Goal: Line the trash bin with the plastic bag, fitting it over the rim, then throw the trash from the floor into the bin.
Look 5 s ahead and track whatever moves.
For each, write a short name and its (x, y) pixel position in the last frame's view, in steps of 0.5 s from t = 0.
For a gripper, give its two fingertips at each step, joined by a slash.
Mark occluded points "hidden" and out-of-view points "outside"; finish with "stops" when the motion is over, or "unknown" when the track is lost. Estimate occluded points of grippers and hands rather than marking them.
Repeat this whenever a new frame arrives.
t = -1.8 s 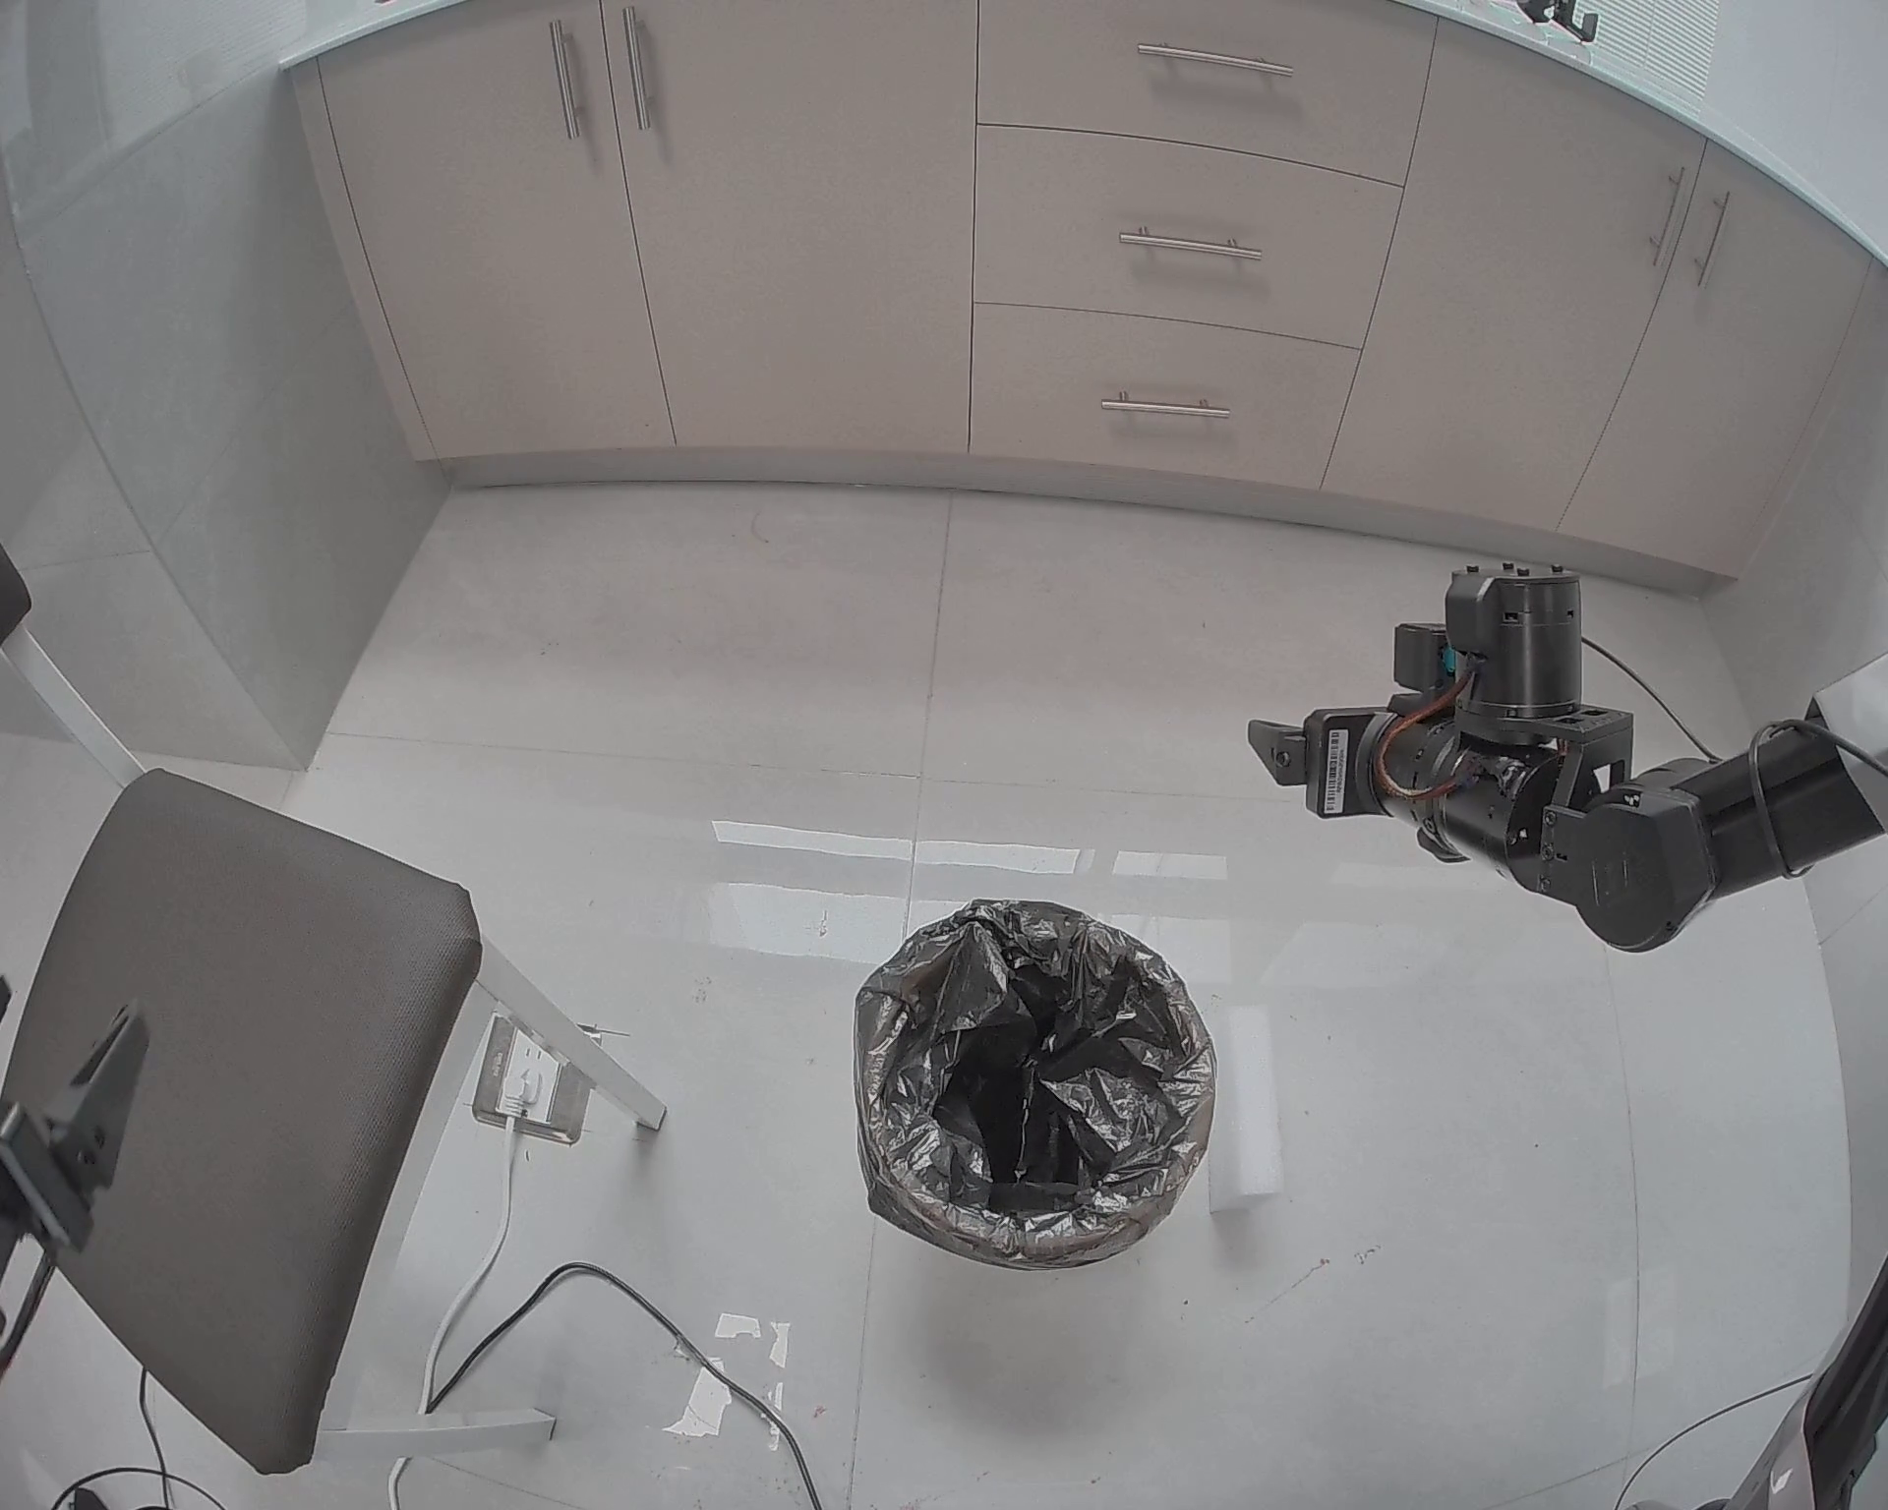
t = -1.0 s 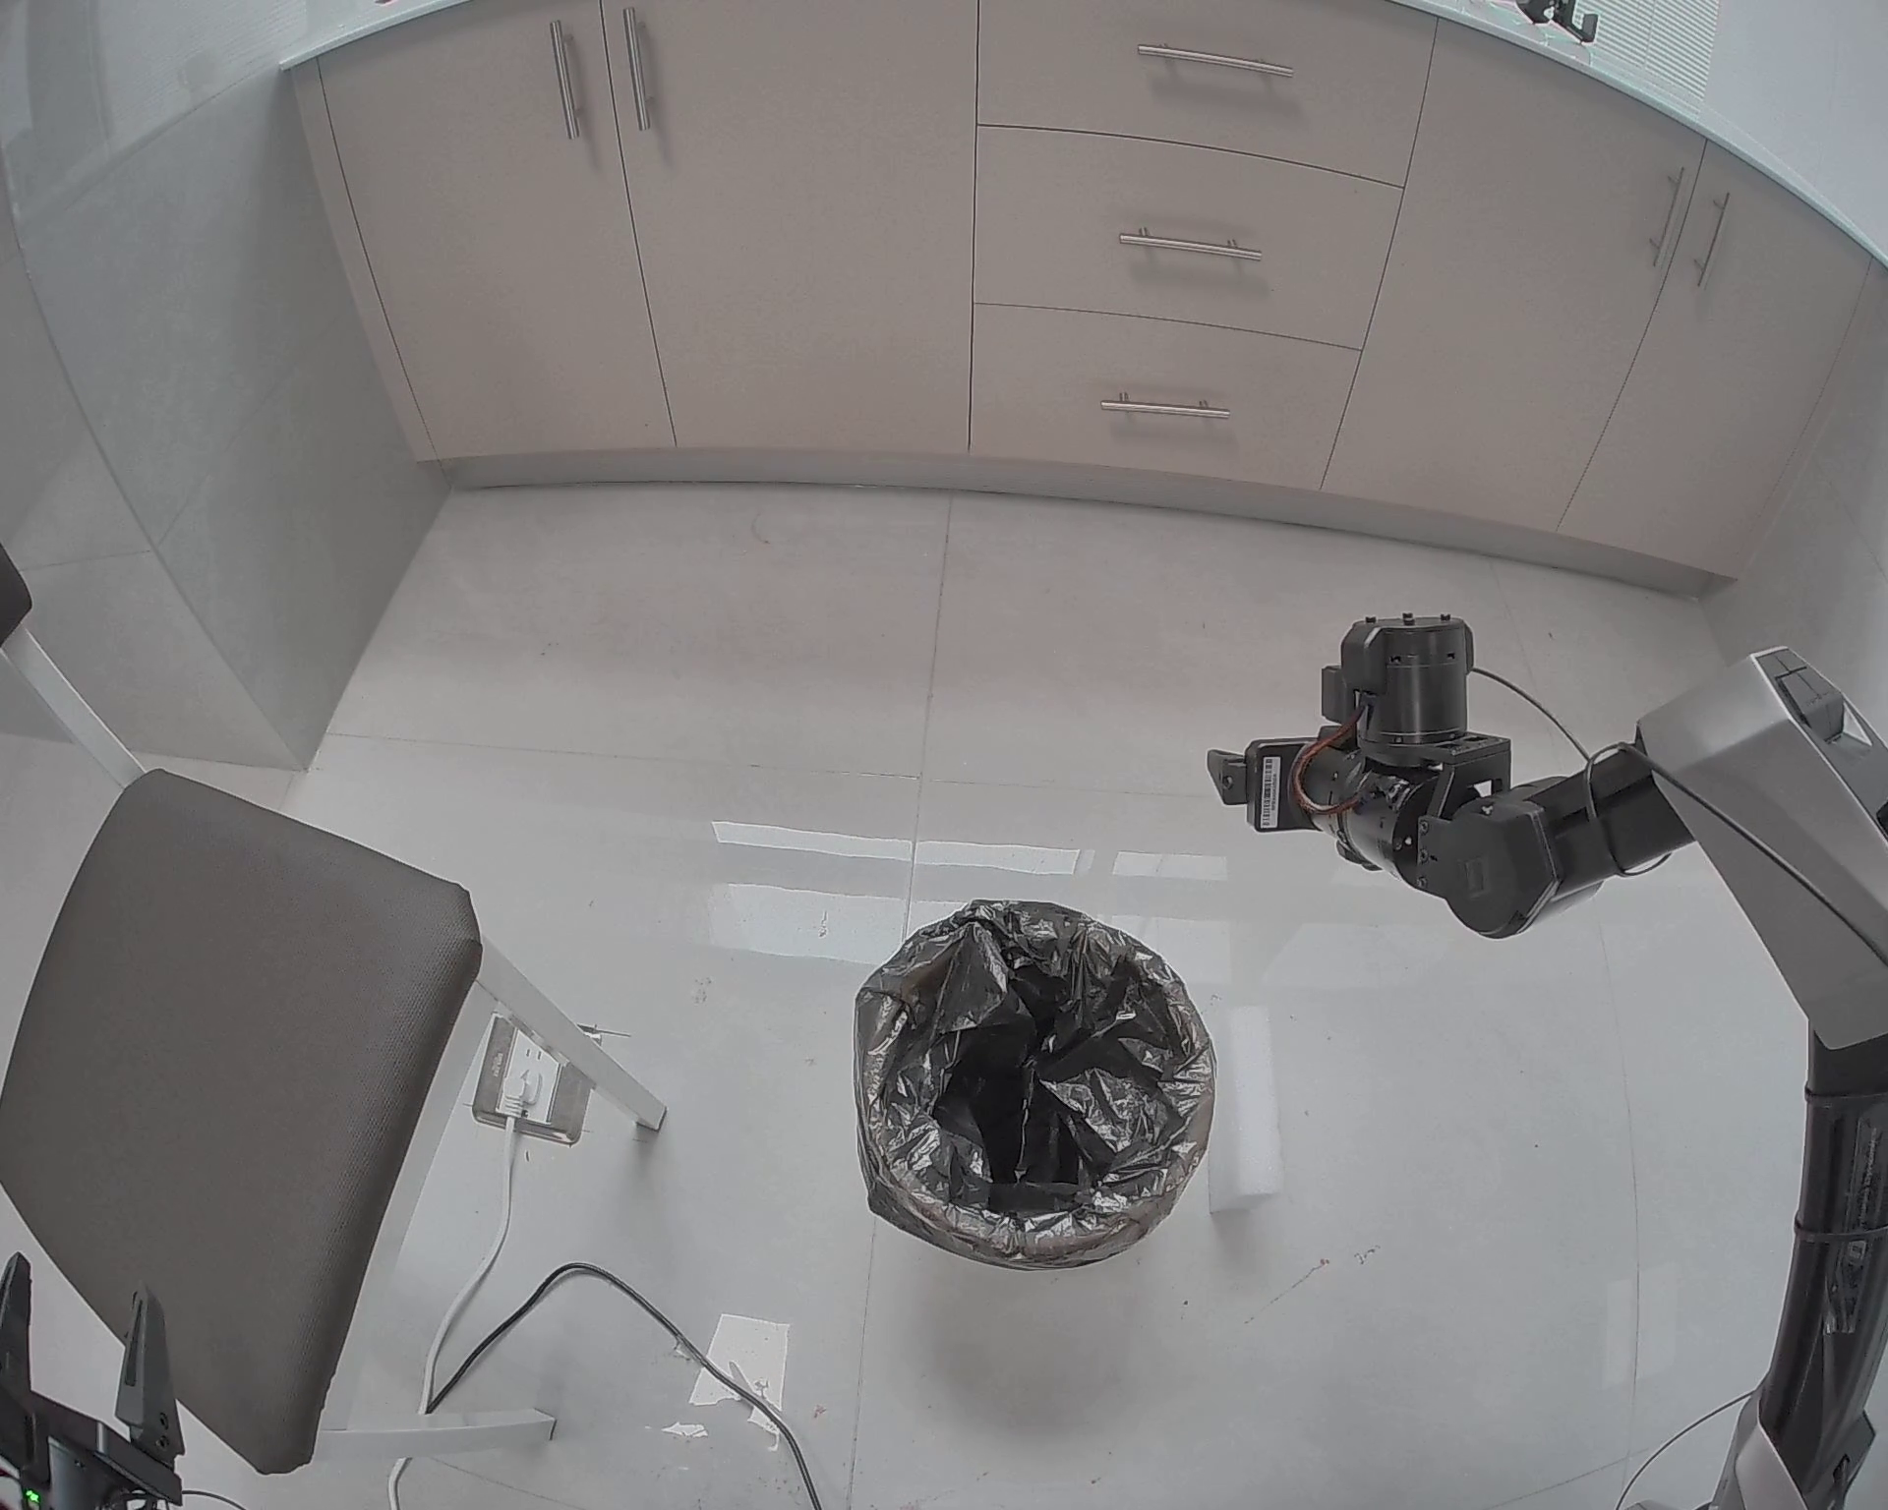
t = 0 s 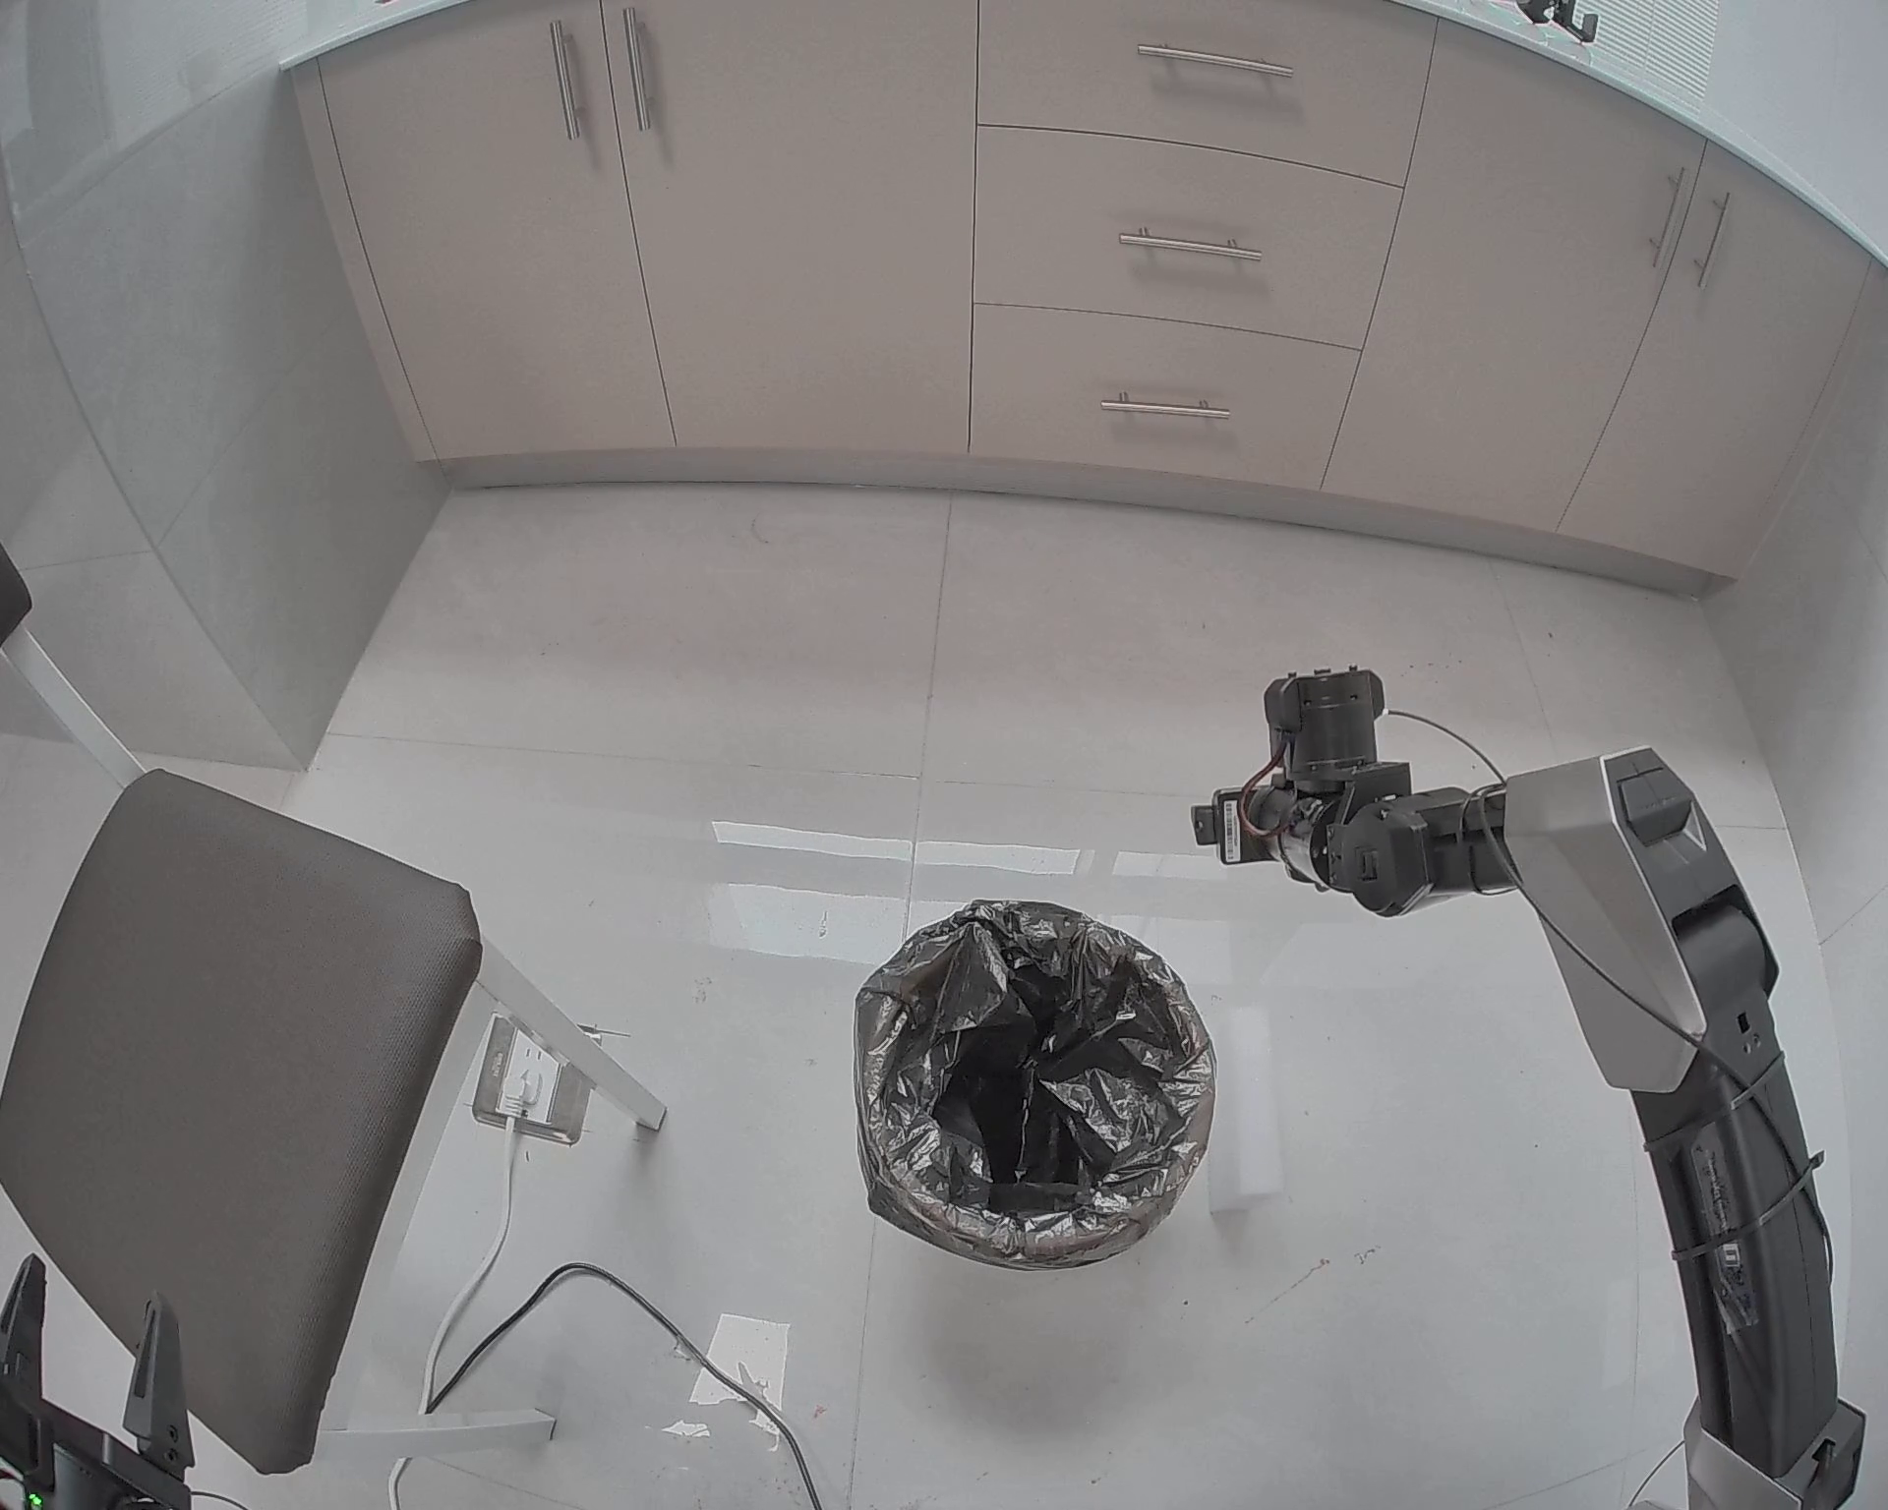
white foam block: (1245, 1106) (1245, 1106) (1245, 1106) (1245, 1106) (1245, 1106) (1275, 1110) (1316, 1069) (1325, 1014) (1298, 941) (1209, 1000) (1121, 1059)
robot's right gripper: (1207, 817)/(1320, 805) (1210, 928)/(1317, 913) (1219, 1052)/(1321, 1029) (1229, 1166)/(1328, 1138) (1264, 1162)/(1289, 1156) (1287, 1218)/(1323, 1204) (1307, 1130)/(1346, 1116) (1317, 1061)/(1358, 1045) (1284, 994)/(1333, 971) (1140, 1079)/(1198, 1050) (1085, 1151)/(1144, 1128)

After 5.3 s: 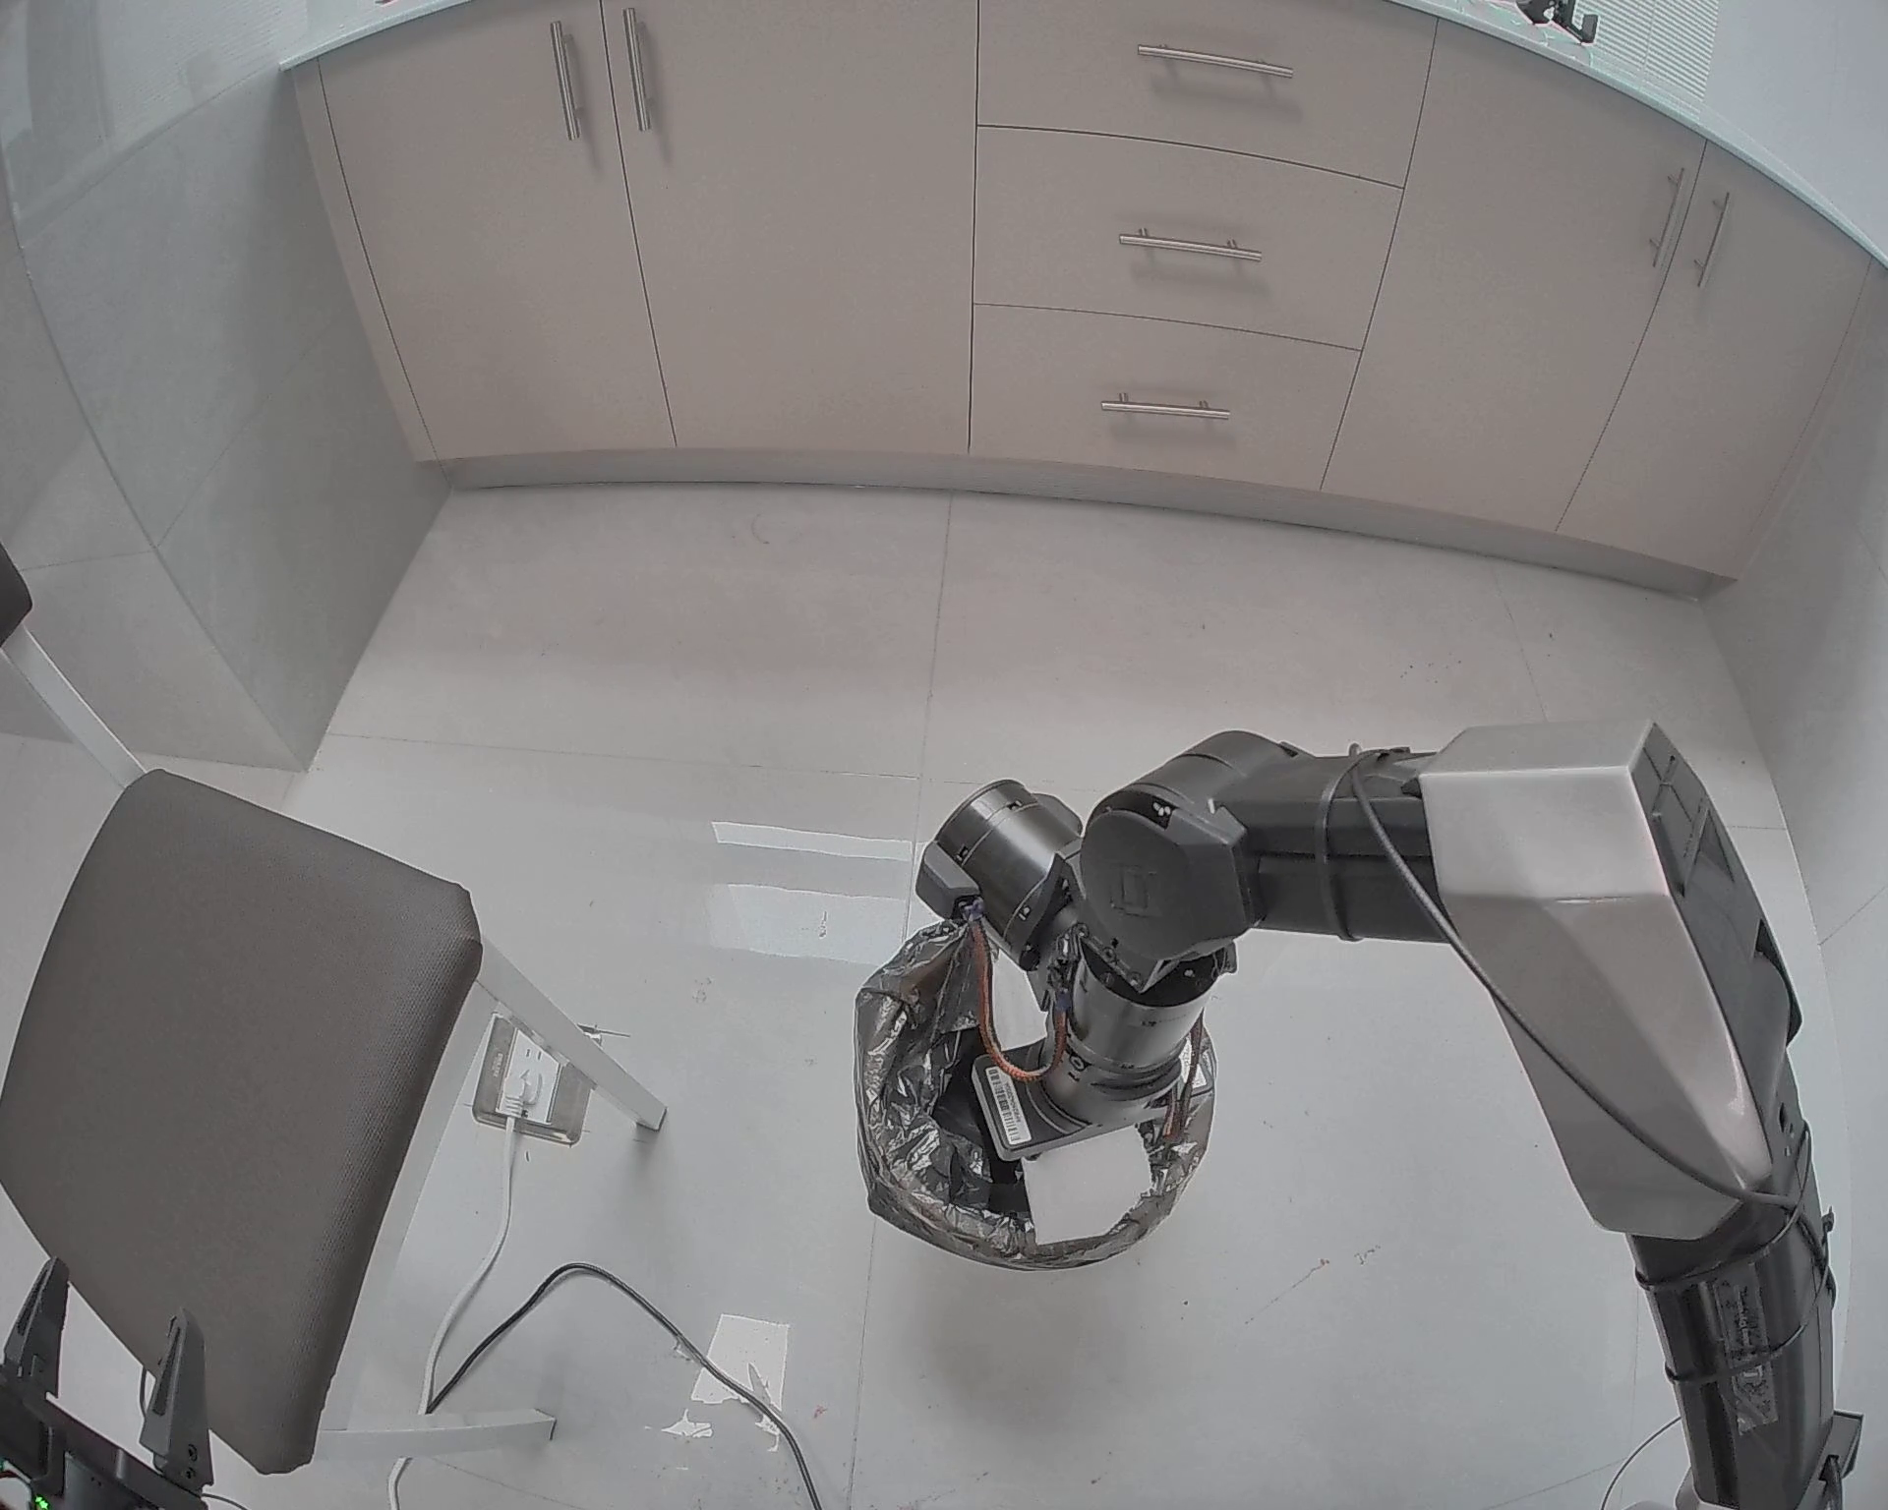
white foam block: (1068, 1094) (1066, 1079) (1067, 1076) (1071, 1088) (1054, 1099) (1038, 1100) (1025, 1088) stops
robot's right gripper: (1043, 1147)/(1101, 1130) (1042, 1095)/(1098, 1083) (1043, 1115)/(1098, 1101) (1051, 1124)/(1105, 1110) (1039, 1140)/(1120, 1118) (1001, 1136)/(1149, 1099) (967, 1086)/(1126, 1050) (1008, 1075)/(1072, 1060) (1016, 1063)/(1023, 1062) (988, 1074)/(995, 1073) (1019, 1070)/(1026, 1069)

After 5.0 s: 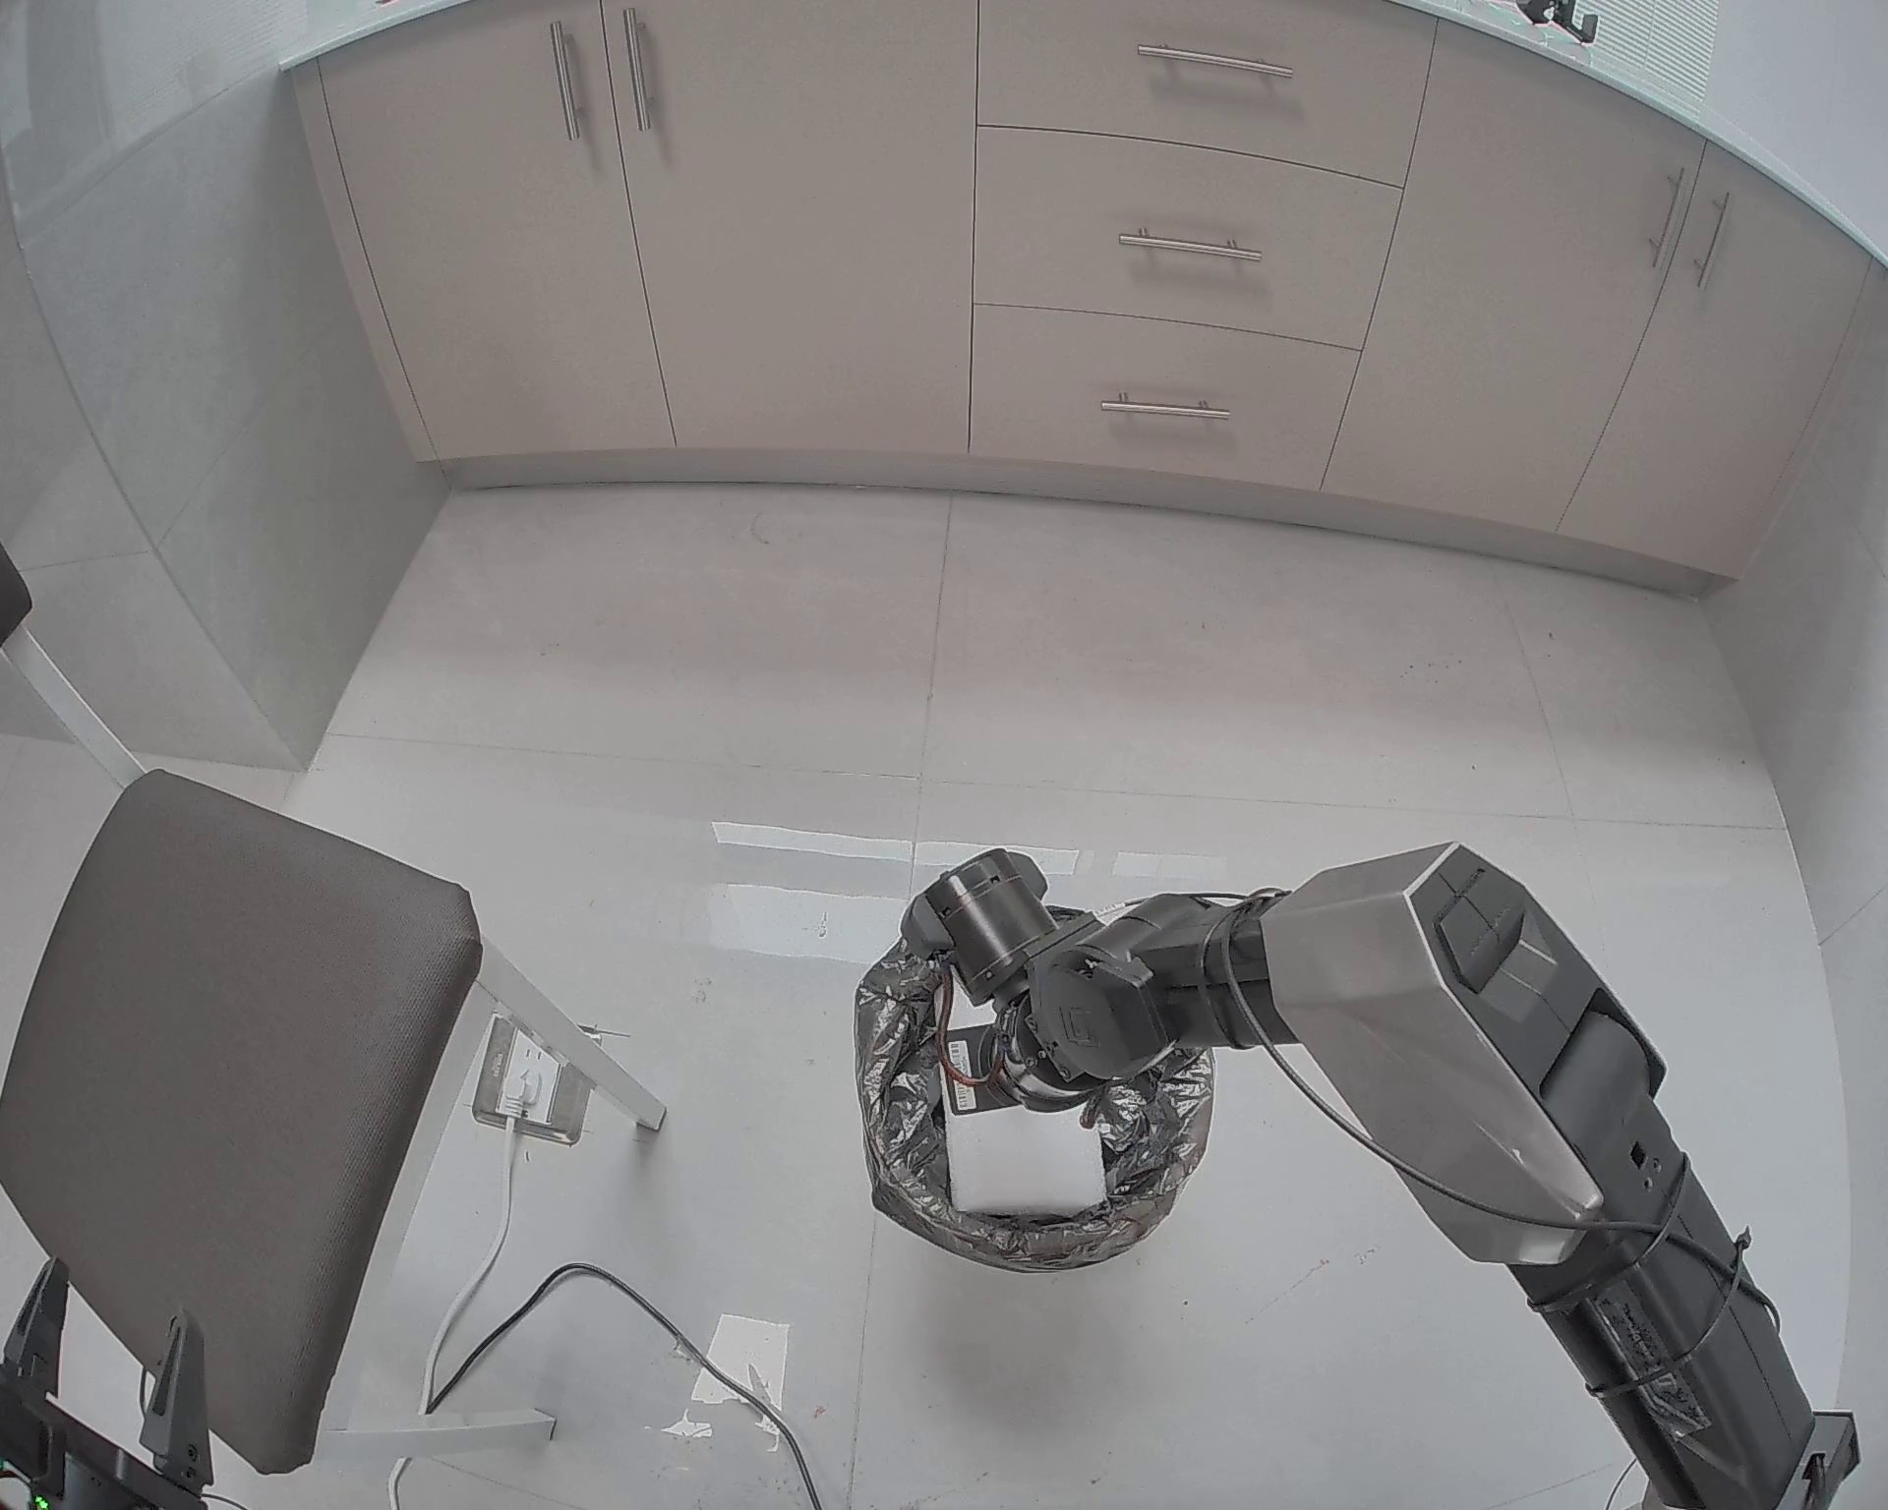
white foam block: (1024, 1091) (1022, 1094) (1020, 1097) (1018, 1100) (1021, 1106) (1064, 1114) (1087, 1119) stops
trash bin with black plastic bag: (1033, 1088) (1033, 1089) (1034, 1090) (1035, 1091) (1035, 1091) (1062, 1091) (1089, 1096) stops
robot's right gripper: (1019, 1070)/(1026, 1069) (1056, 1094)/(1061, 1093) (1041, 1059)/(1047, 1058) (996, 1053)/(1002, 1052) (966, 1053)/(971, 1051) (994, 1064)/(1000, 1063) (1025, 1088)/(1030, 1086) (1025, 1047)/(1030, 1046) (1049, 1032)/(1055, 1030) (1090, 1031)/(1095, 1029) (1097, 1051)/(1102, 1049)

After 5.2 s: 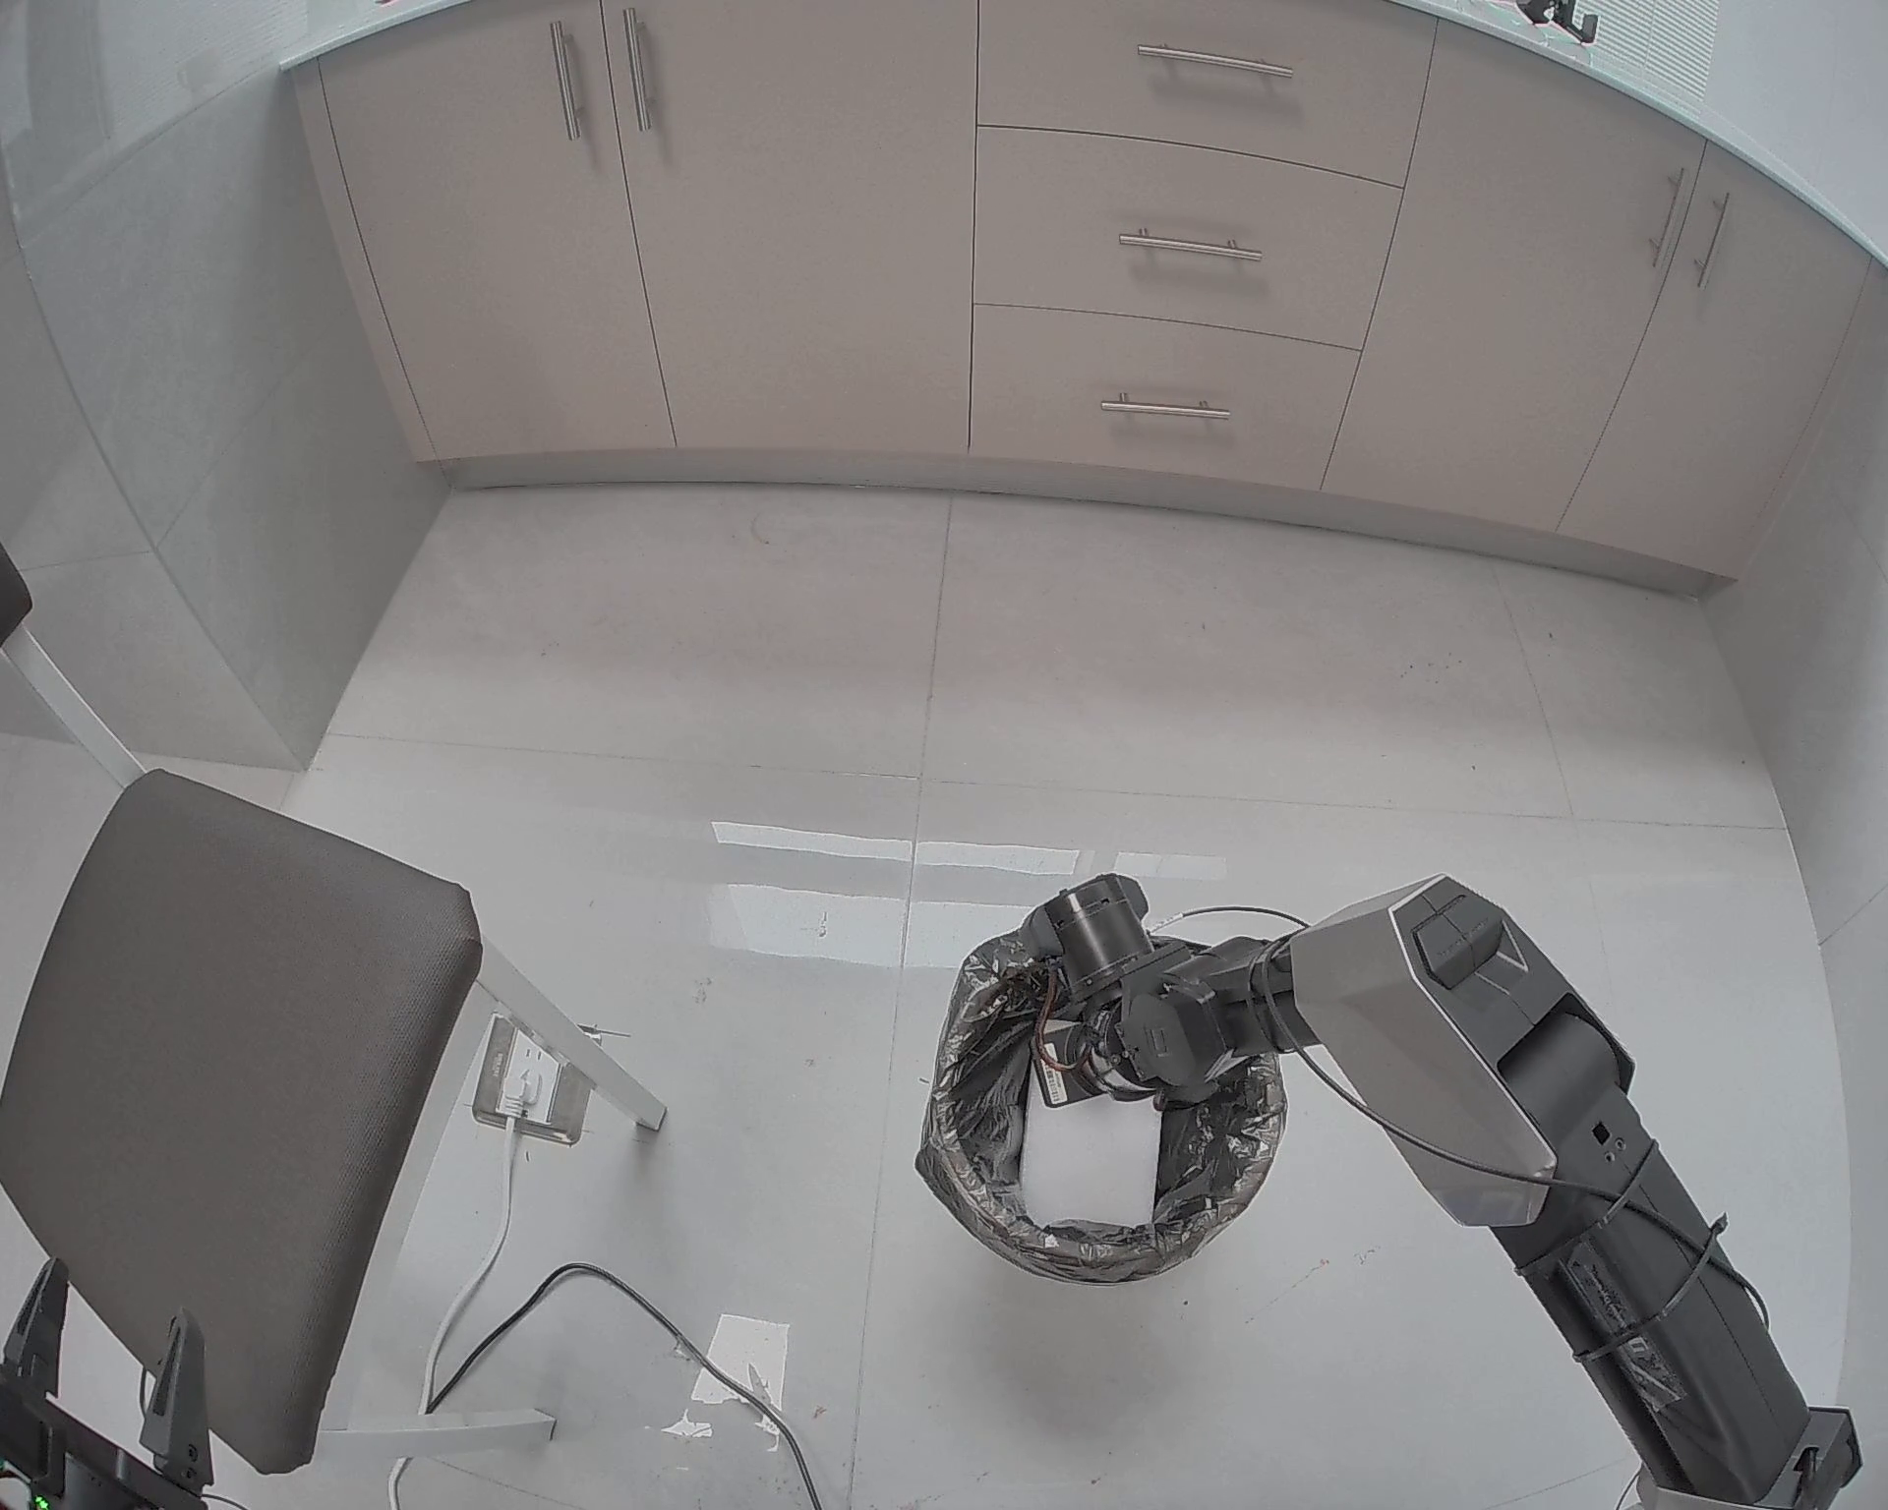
robot's left gripper: (66, 1270)/(189, 1318) (66, 1270)/(189, 1318) (66, 1270)/(189, 1318) (66, 1270)/(189, 1318) (66, 1271)/(188, 1317) (64, 1268)/(186, 1315) (67, 1271)/(188, 1316) (37, 1265)/(158, 1298) (90, 1272)/(229, 1348) stops
robot's right gripper: (1098, 1058)/(1103, 1056) (1099, 1069)/(1104, 1068) (1104, 1074)/(1110, 1073) (1103, 1012)/(1108, 1010) (1109, 928)/(1114, 926) (1092, 894)/(1099, 892) (1122, 831)/(1128, 829) (1224, 721)/(1231, 719) (1392, 595)/(1400, 593) (1765, 580)/(1770, 577) outside

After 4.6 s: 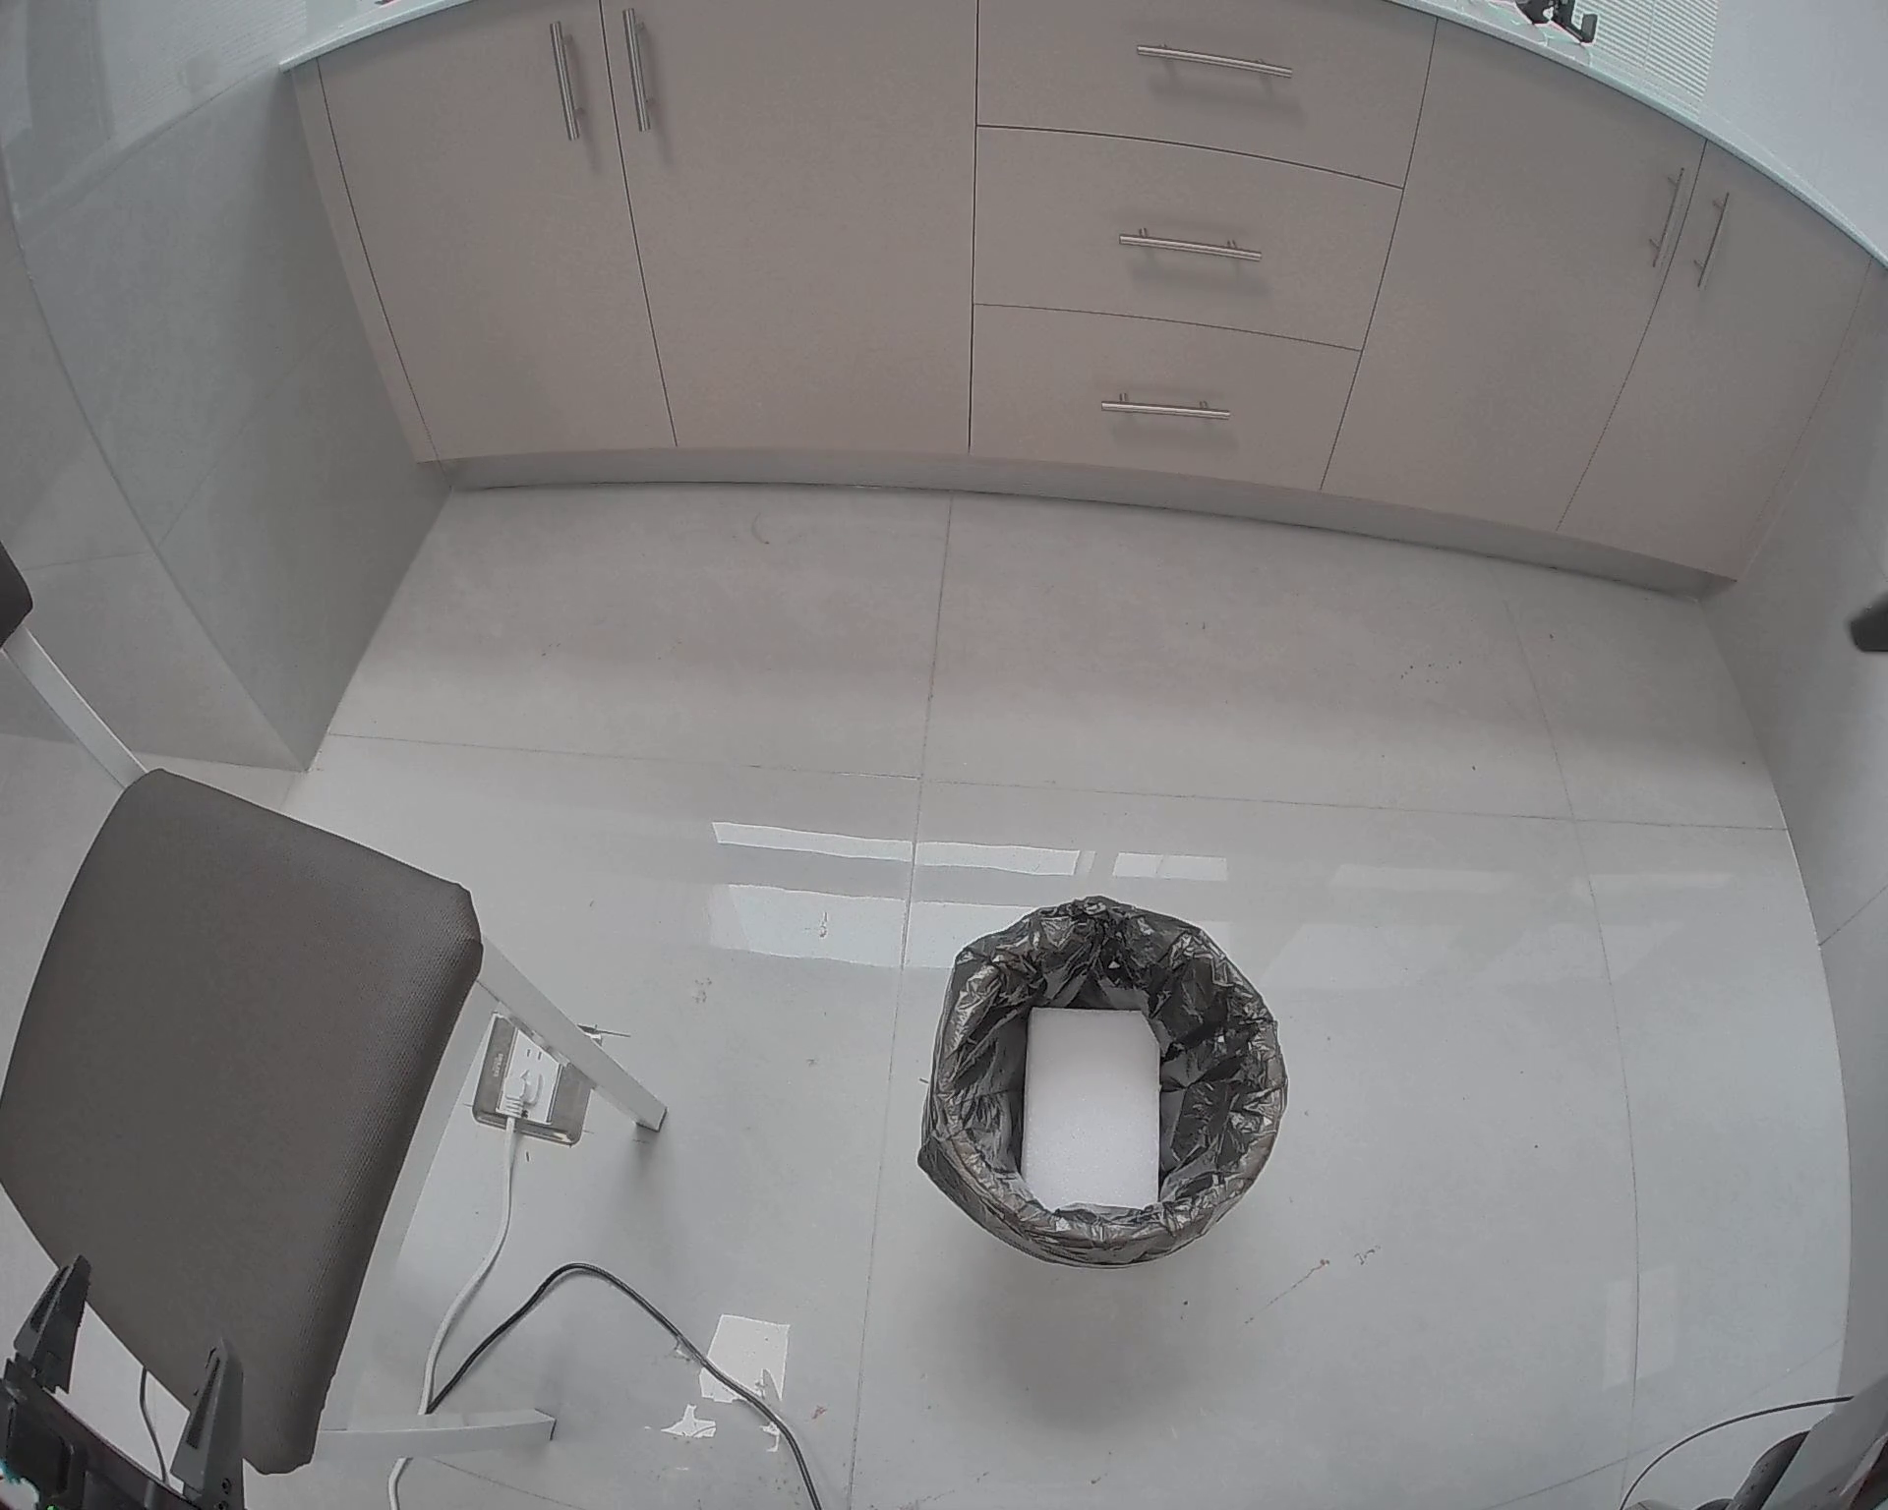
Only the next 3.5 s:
robot's right gripper: (1869, 633)/(1872, 629) outside outside outside outside (1842, 1225)/(1847, 1223) (1815, 1250)/(1820, 1247) (1816, 1250)/(1820, 1247)

